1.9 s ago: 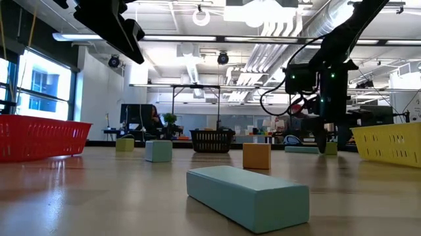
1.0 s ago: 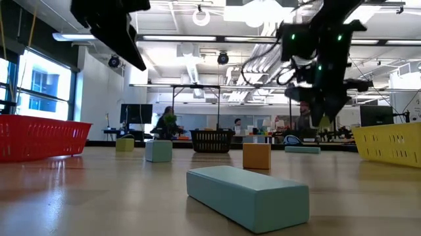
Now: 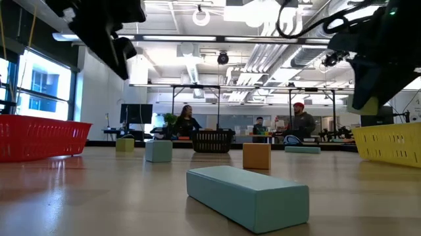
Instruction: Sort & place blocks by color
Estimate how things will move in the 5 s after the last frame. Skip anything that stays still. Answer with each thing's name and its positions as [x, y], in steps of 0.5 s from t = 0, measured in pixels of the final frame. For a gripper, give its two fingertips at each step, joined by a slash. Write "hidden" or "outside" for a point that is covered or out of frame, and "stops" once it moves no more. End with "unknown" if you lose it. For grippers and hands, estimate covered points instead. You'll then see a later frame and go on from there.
yellow-green cube: [362, 105] [383, 88] [402, 109] hidden hidden hidden hidden hidden hidden hidden hidden
orange cube: hidden hidden hidden hidden hidden hidden hidden hidden hidden [87, 41] [137, 44]
robot's left gripper: [127, 80]/[117, 71] [89, 77]/[67, 65] [17, 77]/outside outside outside outside outside outside [1, 87]/outside [110, 57]/[103, 56] [151, 57]/[147, 54]
robot's right gripper: [359, 108]/[369, 109] [381, 93]/[393, 93] [400, 115]/[416, 115] [391, 116]/[416, 116] [377, 114]/[402, 117] [374, 114]/[398, 117] [373, 114]/[398, 117] [373, 114]/[397, 117] [365, 111]/[388, 115] [343, 102]/[364, 110] [298, 77]/[313, 87]

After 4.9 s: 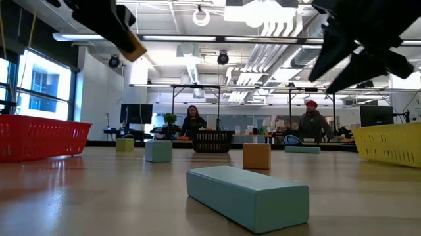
orange cube: [131, 47] [161, 35] [185, 16] hidden hidden hidden hidden hidden hidden hidden [222, 33]
robot's left gripper: [144, 57]/[141, 55] [172, 46]/[169, 38] [193, 23]/[193, 11] outside outside outside outside outside outside [220, 11]/outside [199, 64]/[201, 51]
robot's right gripper: [309, 82]/[324, 93] [260, 44]/[270, 57] [235, 14]/[241, 19] outside outside outside outside outside outside [208, 7]/[211, 7] [218, 39]/[222, 40]

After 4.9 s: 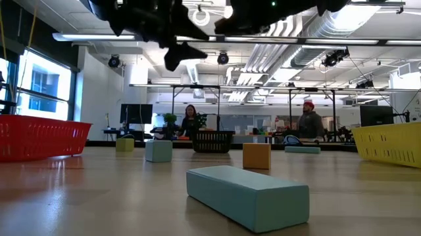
orange cube: [222, 26] [219, 63] [217, 95] [219, 106] [220, 109] hidden hidden hidden hidden hidden hidden
yellow-green cube: [125, 145] [125, 145] [125, 145] [125, 145] [125, 145] [125, 145] [125, 145] [125, 145] [128, 142] [137, 125] [159, 87]
robot's left gripper: [205, 56]/[207, 41] [170, 93]/[175, 91] [145, 105]/[151, 106] [131, 110]/[138, 110] [119, 120]/[127, 123] [117, 123]/[125, 126] [119, 132]/[128, 135] [119, 144]/[127, 148] [124, 144]/[126, 146] [135, 129]/[137, 129] [159, 99]/[159, 93]
robot's right gripper: [216, 33]/[220, 34] [218, 71]/[223, 73] [209, 100]/[215, 102] [213, 111]/[219, 114] [211, 111]/[217, 115] [207, 108]/[219, 115] [194, 91]/[205, 97] [193, 83]/[205, 87] [207, 86]/[219, 88] [229, 83]/[241, 82] [223, 59]/[235, 57]

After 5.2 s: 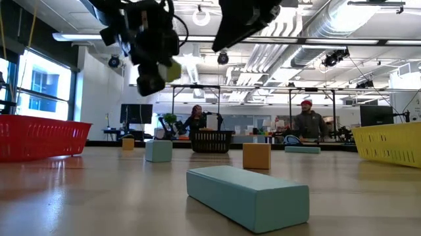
yellow-green cube: [170, 70] [185, 32] [195, 12] [195, 14] [208, 29] [249, 64] [325, 80] [383, 92] hidden hidden hidden
robot's left gripper: [173, 77]/[173, 68] [191, 39]/[189, 26] [202, 21]/[199, 8] [203, 25]/[199, 6] [204, 43]/[199, 18] [192, 79]/[191, 65] [176, 98]/[177, 90] [149, 106]/[144, 98] [143, 99]/[127, 91] [158, 98]/[140, 98] [171, 95]/[151, 99]
robot's right gripper: [214, 50]/[225, 47] [192, 27]/[203, 23] [186, 15]/[197, 11] [189, 18]/[194, 17] [202, 34]/[207, 32] [243, 68]/[248, 68] [323, 80]/[329, 77] [376, 102]/[383, 96] [420, 115]/outside [404, 119]/outside [400, 119]/[418, 103]

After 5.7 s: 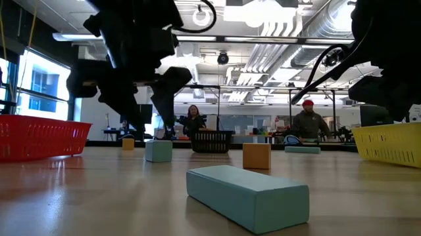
light blue cube: [159, 151] [159, 151] [153, 151] [131, 128] [93, 89] [55, 86] [38, 103] hidden hidden hidden hidden
orange cube: [257, 156] [257, 156] [257, 156] [257, 156] [257, 156] [257, 156] [257, 156] [257, 156] [246, 145] [228, 128] [210, 110]
robot's left gripper: [175, 129]/[151, 135] [180, 150]/[157, 158] [172, 152]/[163, 155] [150, 133]/[140, 135] [108, 89]/[97, 89] [62, 87]/[55, 88] [46, 114]/[39, 117] [57, 115]/[47, 120] [56, 116]/[43, 121] [71, 99]/[57, 100] [76, 95]/[63, 96]
robot's right gripper: [399, 119]/[418, 103] [398, 120]/[418, 104] [361, 110]/[382, 100] [304, 95]/[323, 93] [254, 86]/[271, 91] [244, 92]/[258, 96] [242, 111]/[254, 114] [247, 146]/[257, 142] [251, 155]/[258, 151] [244, 151]/[250, 149] [206, 112]/[212, 111]

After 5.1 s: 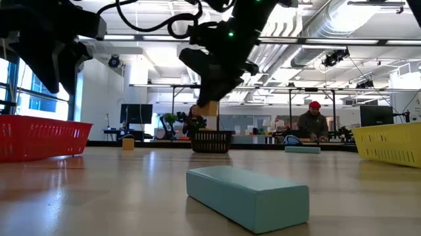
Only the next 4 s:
orange cube: [207, 106] [212, 106] [214, 115] hidden hidden hidden hidden hidden hidden
robot's left gripper: [74, 96]/[61, 95] [72, 93]/[53, 90] [45, 82]/[5, 67] outside outside outside outside outside outside
robot's right gripper: [202, 106]/[208, 105] [208, 105]/[214, 104] [208, 115]/[216, 115] [205, 101]/[215, 102] [195, 85]/[206, 87] [193, 82]/[204, 85] [194, 83]/[204, 86] [192, 82]/[202, 85] [183, 66]/[195, 74]

